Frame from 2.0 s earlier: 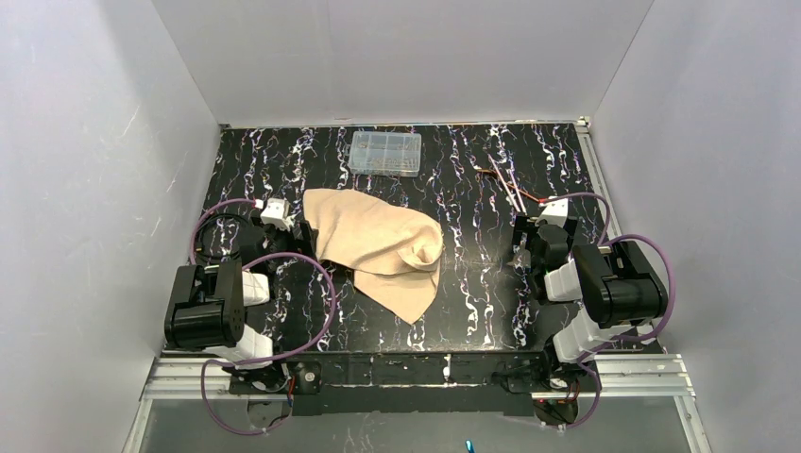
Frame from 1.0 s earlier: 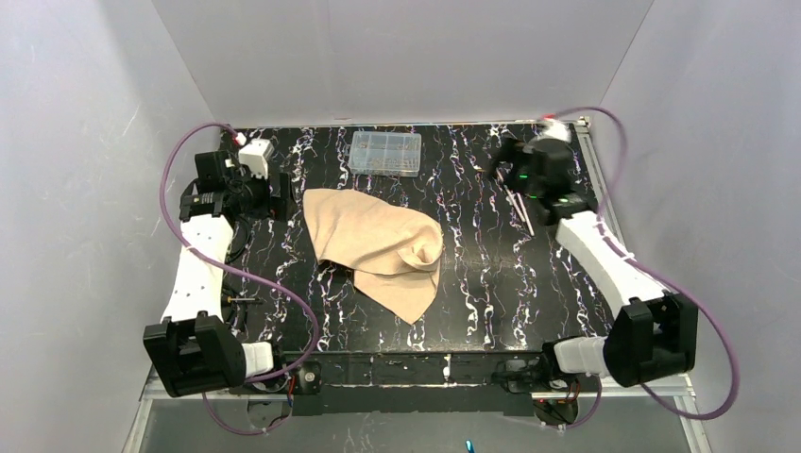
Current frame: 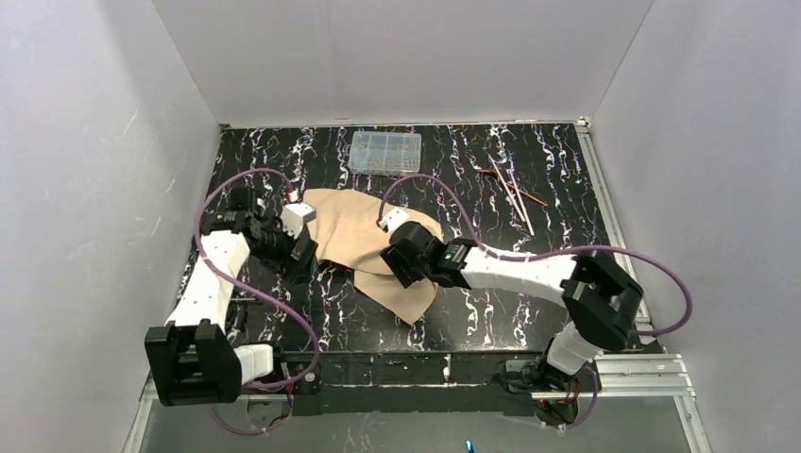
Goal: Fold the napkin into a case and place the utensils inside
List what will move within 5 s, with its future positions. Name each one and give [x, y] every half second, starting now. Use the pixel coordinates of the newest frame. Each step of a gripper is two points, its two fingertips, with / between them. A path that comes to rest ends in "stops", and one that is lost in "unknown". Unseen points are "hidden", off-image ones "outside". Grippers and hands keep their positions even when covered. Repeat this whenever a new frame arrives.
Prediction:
beige cloth napkin: [378, 245] [378, 245] [382, 247] [385, 243] [388, 231] [390, 219] [396, 236] [402, 231] [398, 223] stops
left gripper: [309, 278]/[288, 278] [332, 259]/[309, 278] [329, 254]/[315, 264] [319, 241]/[312, 247] [299, 218]/[291, 225] [279, 195]/[271, 202] [297, 189]/[290, 194] [334, 172]/[325, 179] [348, 194]/[334, 205] [335, 271]/[327, 284] [353, 293]/[343, 306]
right gripper: [402, 285]/[417, 278] [406, 270]/[417, 269] [421, 262]/[429, 263] [441, 242]/[447, 246] [467, 205]/[472, 211] [493, 168]/[498, 175] [474, 153]/[479, 159] [466, 148]/[474, 152] [446, 181]/[465, 182] [441, 227]/[462, 226] [420, 231]/[440, 229]

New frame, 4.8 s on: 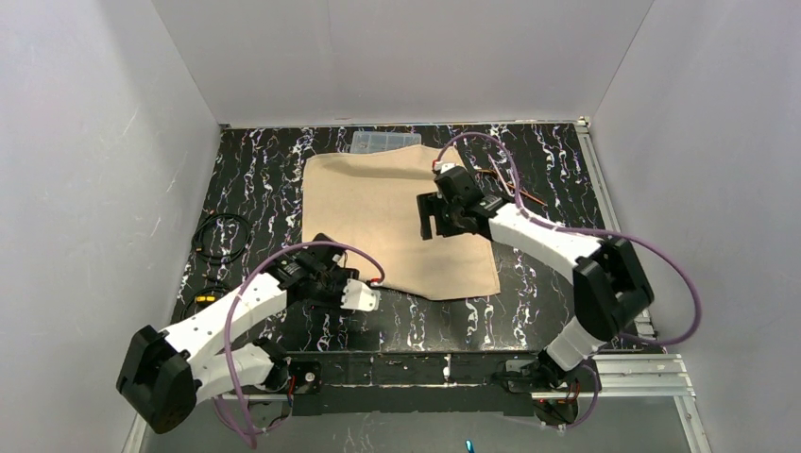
beige cloth napkin: [398, 222] [398, 222] [398, 222] [398, 222] [398, 222] [398, 222] [404, 224] [409, 251] [409, 253] [405, 252] [400, 252]
left gripper: [350, 290]/[342, 304] [359, 298]/[347, 310] [359, 287]/[347, 300] [359, 280]/[348, 293] [358, 280]/[347, 292] [351, 274]/[343, 283] [346, 267]/[341, 273] [324, 302]/[320, 307] [321, 300]/[317, 305] [314, 299]/[310, 303] [308, 298]/[304, 302]
right gripper: [425, 239]/[446, 237] [408, 215]/[427, 213] [403, 214]/[423, 211] [400, 213]/[421, 211] [402, 212]/[423, 211] [409, 212]/[428, 212] [415, 220]/[433, 219] [427, 249]/[447, 246] [440, 244]/[461, 241] [465, 275]/[487, 277] [484, 307]/[505, 313]

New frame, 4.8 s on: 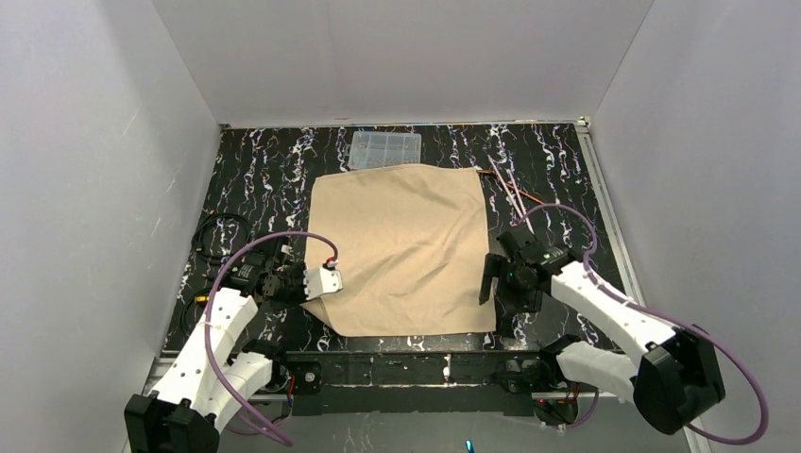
beige cloth napkin: [400, 252] [400, 252] [399, 251] [394, 257] [385, 266] [384, 252] [385, 241] [386, 236] stops
left gripper: [308, 299]/[304, 303] [307, 297]/[303, 301] [308, 290]/[304, 296] [305, 296]/[302, 301] [298, 302]/[294, 307] [296, 266]/[290, 270] [293, 239]/[287, 243] [295, 227]/[289, 230] [300, 228]/[293, 232] stops
right gripper: [483, 303]/[507, 309] [486, 316]/[501, 320] [486, 315]/[493, 318] [480, 308]/[486, 310] [472, 306]/[479, 306] [467, 266]/[473, 266] [466, 221]/[472, 221] [464, 202]/[471, 202] [467, 201]/[473, 201] stops

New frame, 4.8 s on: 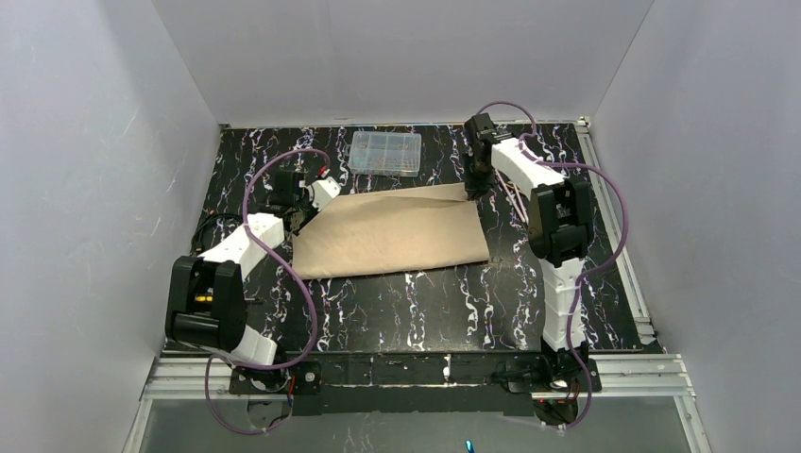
left gripper: [302, 230]/[295, 233] [303, 228]/[297, 231] [305, 226]/[298, 228] [306, 225]/[299, 228] [307, 219]/[297, 219] [303, 216]/[293, 216] [300, 221]/[290, 219] [300, 224]/[292, 223] [300, 220]/[293, 219] [303, 212]/[295, 213] [305, 204]/[298, 206]
right gripper: [469, 198]/[476, 198] [464, 193]/[476, 194] [459, 189]/[476, 190] [453, 192]/[472, 192] [460, 193]/[475, 195] [463, 184]/[478, 187] [461, 182]/[476, 185] [460, 188]/[474, 190] [463, 190]/[476, 191] [469, 189]/[479, 191] [474, 188]/[483, 190]

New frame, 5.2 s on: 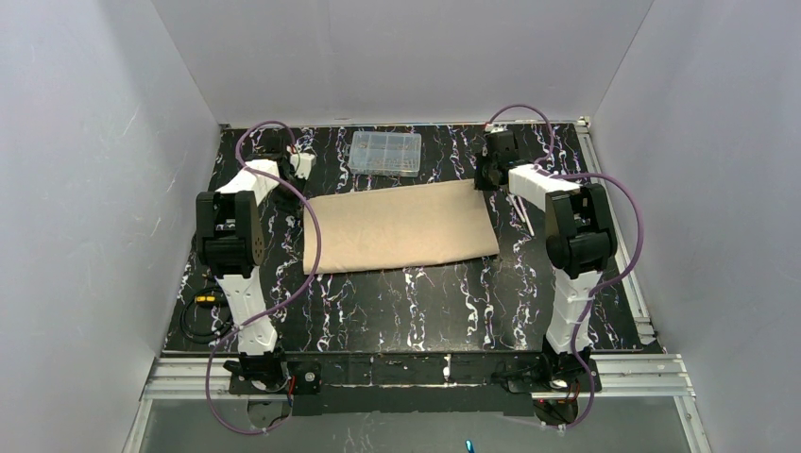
left gripper: [307, 200]/[299, 203] [328, 215]/[321, 218] [350, 230]/[343, 233] [371, 245]/[364, 248] [386, 259]/[380, 261] [396, 269]/[389, 272] [373, 262]/[367, 264] [350, 255]/[344, 257] [328, 266]/[322, 268] [320, 267]/[313, 269] [320, 261]/[314, 263]
right gripper: [477, 188]/[484, 190] [460, 201]/[468, 203] [443, 214]/[451, 216] [427, 227]/[435, 229] [418, 239]/[424, 240] [409, 249]/[416, 250] [410, 249]/[416, 250] [410, 248]/[416, 249] [411, 234]/[418, 235] [437, 193]/[445, 195] [447, 195]/[458, 197]

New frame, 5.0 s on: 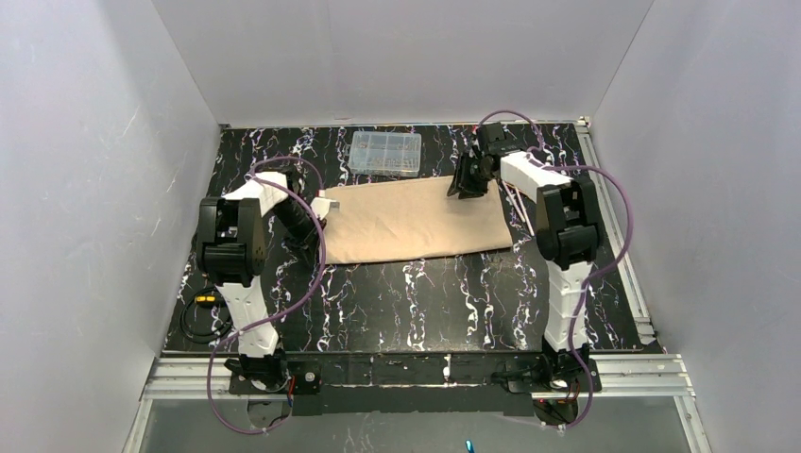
beige cloth napkin: [414, 220] [414, 220] [414, 220] [414, 220] [415, 220] [415, 221] [412, 222] [412, 222] [410, 222] [405, 222] [381, 224]
left gripper: [320, 260]/[314, 263] [339, 252]/[333, 254] [334, 260]/[328, 261] [334, 260]/[328, 262] [334, 260]/[328, 262] [333, 260]/[327, 261] [331, 252]/[324, 251] [325, 239]/[318, 238] [322, 241]/[315, 240] [319, 245]/[313, 245] [307, 245]/[300, 245]
right gripper: [448, 195]/[459, 198] [432, 216]/[439, 218] [433, 245]/[439, 246] [461, 240]/[467, 242] [479, 242]/[486, 245] [495, 242]/[505, 249] [500, 255]/[510, 262] [497, 257]/[506, 268] [491, 242]/[498, 250] [475, 226]/[481, 231] [400, 223]/[407, 226]

